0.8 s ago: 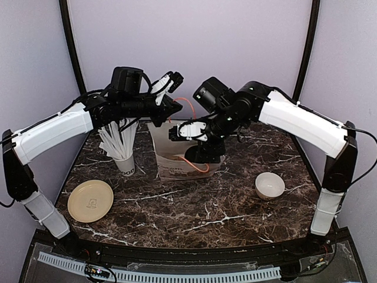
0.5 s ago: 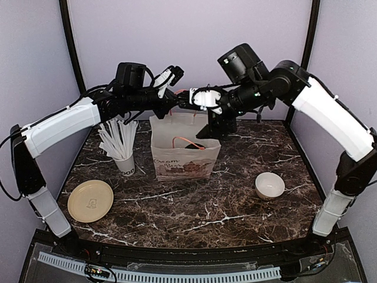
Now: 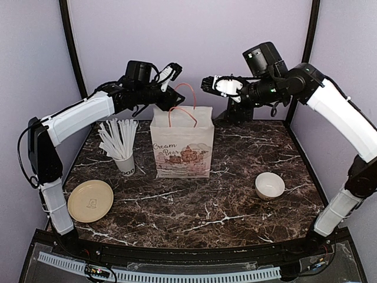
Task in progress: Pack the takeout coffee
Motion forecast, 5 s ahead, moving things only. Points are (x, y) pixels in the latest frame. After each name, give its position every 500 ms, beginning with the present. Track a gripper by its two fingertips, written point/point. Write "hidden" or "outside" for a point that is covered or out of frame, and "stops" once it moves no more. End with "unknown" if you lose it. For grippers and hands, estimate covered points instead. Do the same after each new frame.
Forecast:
white wrapped straw: (117, 147) (117, 147) (117, 147) (117, 147) (117, 147) (117, 147) (116, 144) (113, 130) (118, 108) (164, 111) hidden
robot's left gripper: (174, 91)/(184, 100) (144, 78)/(158, 85) (104, 127)/(113, 128) (107, 152)/(115, 153) (104, 151)/(115, 153) (110, 153)/(114, 154) (108, 140)/(108, 140) (82, 115)/(82, 115) (91, 103)/(91, 103) (139, 100)/(140, 100) (158, 103)/(168, 106)
robot's right gripper: (218, 120)/(223, 95) (257, 120)/(268, 105) (257, 129)/(268, 118) (257, 127)/(268, 116) (256, 127)/(266, 117) (256, 128)/(266, 118) (256, 123)/(266, 112) (253, 120)/(263, 111) (254, 121)/(263, 111) (259, 120)/(269, 109) (260, 121)/(271, 109)

